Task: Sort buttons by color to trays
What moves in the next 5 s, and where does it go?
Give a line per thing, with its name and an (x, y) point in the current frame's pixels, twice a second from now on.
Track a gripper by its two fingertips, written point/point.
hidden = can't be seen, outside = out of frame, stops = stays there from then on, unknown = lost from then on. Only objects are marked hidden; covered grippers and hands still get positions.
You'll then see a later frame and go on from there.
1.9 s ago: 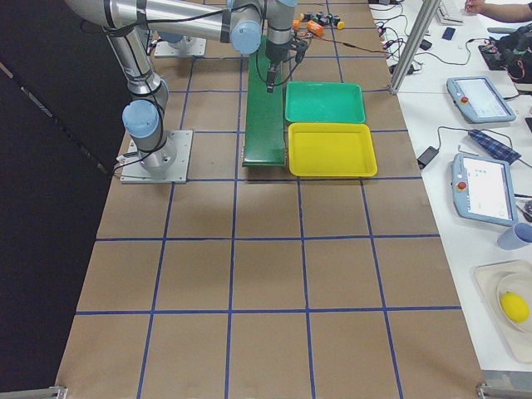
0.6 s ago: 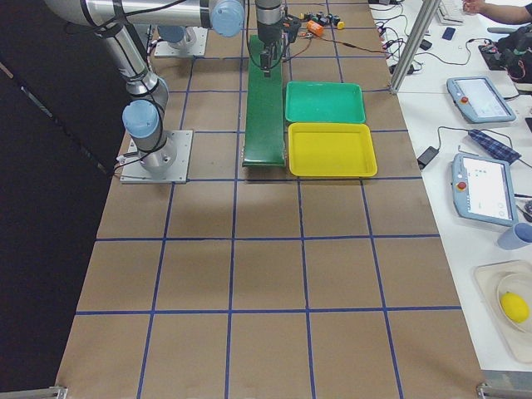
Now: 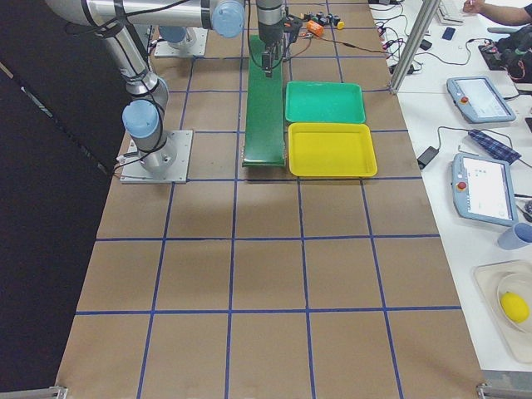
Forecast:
plain orange cylinder: (293, 25) (293, 25) (293, 25) (293, 25) (293, 25) (292, 21) (290, 15) (287, 10) (276, 22) (265, 33) (261, 39)
robot's left gripper: outside outside outside (295, 8)/(292, 14) (294, 18)/(290, 24) (293, 22)/(289, 27) (291, 23)/(289, 26) (285, 11)/(280, 13) (266, 23)/(259, 24) (263, 33)/(255, 34) (276, 24)/(264, 27)
robot's right gripper: (276, 61)/(269, 77) (275, 64)/(269, 79) (271, 67)/(264, 82) (267, 63)/(261, 78) (260, 63)/(253, 77) (263, 64)/(256, 79) (266, 65)/(261, 80) (269, 63)/(264, 79) (277, 62)/(272, 78) stops

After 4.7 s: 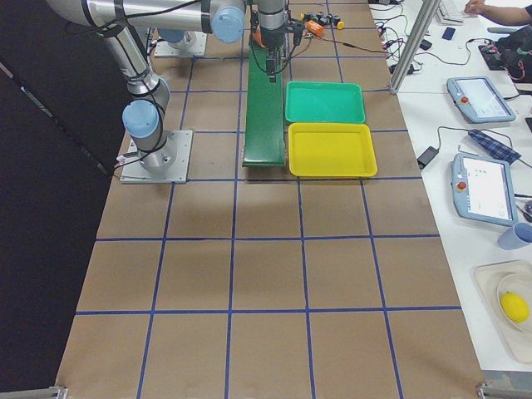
plain orange cylinder: (261, 37) (261, 40) (262, 42) (262, 44) (262, 46) (263, 48) (263, 51) (263, 53) (263, 55) stops
orange cylinder with white print: (315, 28) (315, 28) (315, 28) (315, 28) (315, 29) (313, 26) (308, 17) hidden hidden (260, 42) hidden
robot's left gripper: (265, 33)/(256, 34) (287, 17)/(276, 20) (313, 14)/(302, 17) (317, 21)/(306, 23) (318, 26)/(308, 28) (315, 27)/(309, 28) (307, 18)/(300, 18) (281, 22)/(272, 22) (272, 29)/(263, 30) (275, 29)/(261, 31) (285, 13)/(273, 14)

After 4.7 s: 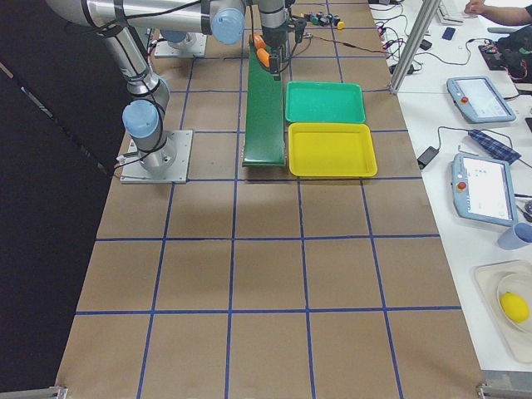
plain orange cylinder: (263, 57) (263, 59) (263, 62) (263, 64) (263, 66) (263, 69) (263, 71) (263, 74) (264, 76) (264, 79) (264, 82)
orange cylinder with white print: (260, 42) hidden hidden hidden hidden hidden hidden hidden (262, 58) stops
yellow push button: (306, 17) (306, 17) (306, 17) (305, 16) (301, 13) (297, 10) (294, 7) hidden hidden hidden hidden
robot's left gripper: (279, 23)/(266, 26) (291, 8)/(279, 9) (308, 7)/(298, 10) (312, 15)/(303, 19) (311, 19)/(303, 22) (306, 16)/(303, 18) (291, 11)/(289, 14) (268, 23)/(267, 26) (260, 36)/(259, 40) (269, 30)/(267, 38) (293, 9)/(294, 17)
robot's right gripper: (282, 64)/(278, 80) (281, 65)/(277, 81) (280, 66)/(276, 82) (279, 68)/(275, 84) (273, 73)/(269, 89) stops

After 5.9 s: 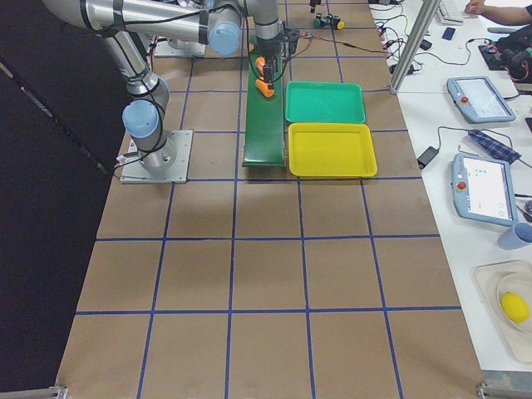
plain orange cylinder: (264, 88) (264, 91) (264, 93) (264, 96) (265, 99) (265, 102) (265, 105) (265, 108) (265, 110) (265, 113) (266, 117)
orange cylinder with white print: (262, 66) (262, 68) (262, 70) (262, 73) (262, 76) (262, 79) (262, 81) (262, 84) (263, 87) (263, 91) (263, 95)
yellow push button: (257, 47) (257, 50) (257, 52) (257, 54) (257, 57) (257, 59) (257, 62) (257, 64) (257, 66) (257, 69) (256, 72)
green push button: (318, 20) (318, 20) (317, 21) (316, 19) (310, 11) hidden hidden hidden hidden hidden hidden
robot's left gripper: (319, 8)/(314, 15) (319, 17)/(313, 23) (320, 19)/(314, 25) (319, 21)/(315, 27) (312, 12)/(310, 17) (291, 10)/(291, 16) (273, 24)/(272, 31) (268, 33)/(267, 41) (287, 14)/(287, 22) (308, 6)/(307, 13) (323, 8)/(315, 14)
robot's right gripper: (275, 73)/(271, 89) (275, 74)/(271, 90) (275, 75)/(270, 91) (275, 79)/(270, 94) (273, 83)/(268, 98) (271, 85)/(266, 99) (270, 86)/(264, 101) stops

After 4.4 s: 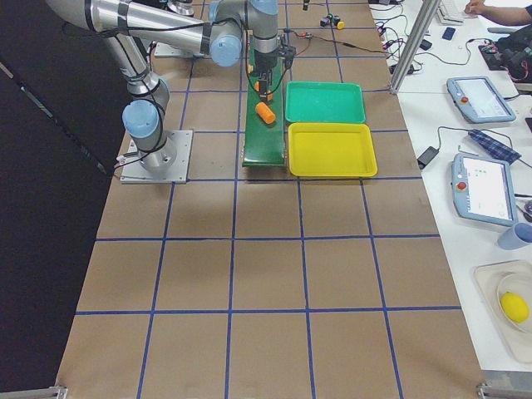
plain orange cylinder: (265, 113) (266, 116) (266, 119) (266, 122) (266, 125) (266, 128) (266, 131) (266, 134) (267, 137) (268, 139) (270, 141)
orange cylinder with white print: (263, 91) (263, 94) (263, 97) (263, 100) (263, 102) (263, 105) (263, 107) (263, 110) (263, 113) (263, 115) (263, 118)
yellow push button: (257, 69) (256, 71) (256, 74) (256, 77) (257, 80) (257, 82) (256, 85) (256, 87) (263, 85) (271, 83) (284, 90)
green push button: hidden hidden hidden hidden hidden (263, 56) hidden hidden hidden hidden (263, 68)
robot's left gripper: (306, 5)/(306, 13) (321, 8)/(314, 14) (329, 14)/(319, 19) (331, 18)/(320, 23) (329, 21)/(320, 26) (317, 16)/(312, 20) (292, 14)/(290, 18) (271, 25)/(271, 32) (264, 38)/(263, 46) (275, 27)/(273, 36) (306, 1)/(306, 9)
robot's right gripper: (269, 87)/(265, 101) (268, 88)/(263, 102) (271, 83)/(266, 99) (280, 68)/(277, 84) (276, 58)/(274, 72) (269, 59)/(267, 74) (263, 69)/(261, 85) (264, 77)/(262, 92) (259, 85)/(257, 95) (261, 86)/(259, 91) (293, 86)/(291, 91)

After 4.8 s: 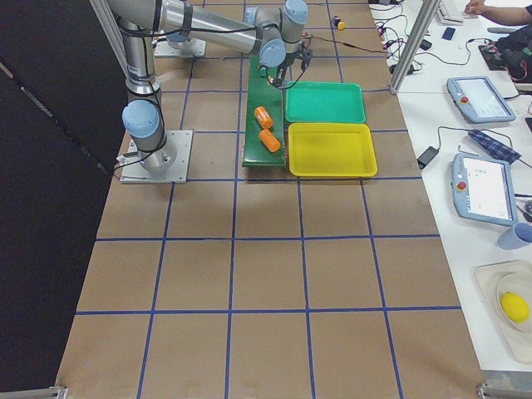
plain orange cylinder: (269, 140) (270, 143) (271, 146) (272, 150) (272, 154) (273, 158) (277, 176) (281, 194) (285, 209) stops
orange cylinder with white print: (263, 117) (263, 121) (263, 124) (263, 127) (263, 131) (263, 134) (263, 137) (263, 141) (263, 144) (263, 148) (262, 151)
yellow push button: (277, 81) (300, 109) (323, 137) (334, 150) stops
green push button: (263, 68) hidden hidden hidden hidden (263, 82) (263, 85) (263, 88) (263, 91) (263, 94) (263, 97)
robot's left gripper: (295, 7)/(294, 15) outside/(328, 5) (332, 9)/(336, 17) (336, 15)/(341, 23) (337, 19)/(343, 27) (337, 24)/(341, 30) (327, 16)/(331, 22) (293, 14)/(294, 21) (272, 26)/(270, 34) (273, 33)/(271, 42) (274, 29)/(271, 39)
robot's right gripper: (279, 83)/(278, 88) (318, 105)/(317, 111) (333, 138)/(331, 148) (324, 120)/(321, 138) (302, 83)/(295, 99) (290, 70)/(279, 84) (278, 73)/(266, 86) (275, 79)/(259, 89) (273, 83)/(257, 92) (273, 85)/(256, 93) (273, 88)/(257, 96)

